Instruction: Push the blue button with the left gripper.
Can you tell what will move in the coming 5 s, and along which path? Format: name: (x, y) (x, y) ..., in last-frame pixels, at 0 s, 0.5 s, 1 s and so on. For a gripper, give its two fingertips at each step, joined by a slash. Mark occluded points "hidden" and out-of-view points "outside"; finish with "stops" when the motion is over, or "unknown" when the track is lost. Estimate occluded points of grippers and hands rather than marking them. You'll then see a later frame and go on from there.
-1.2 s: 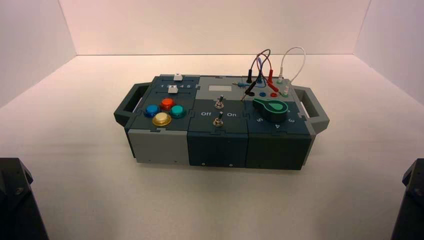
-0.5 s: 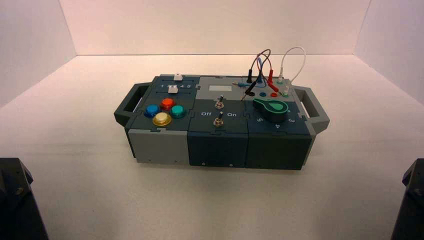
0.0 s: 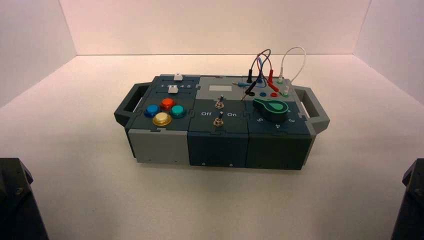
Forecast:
robot's left gripper: outside outside (128, 36)/(128, 36) (133, 78)/(133, 78) (148, 93)/(148, 93) (156, 101)/(156, 101) (158, 109)/(158, 109) (156, 93)/(157, 93) (148, 116)/(148, 116) (151, 107)/(151, 107) (157, 106)/(157, 106)
robot's right gripper: outside (316, 2)/(316, 2) (276, 33)/(276, 33) (265, 42)/(265, 42) (261, 44)/(262, 44) (256, 46)/(256, 46) (256, 47)/(256, 47) (257, 42)/(257, 42) (256, 40)/(257, 40) stops

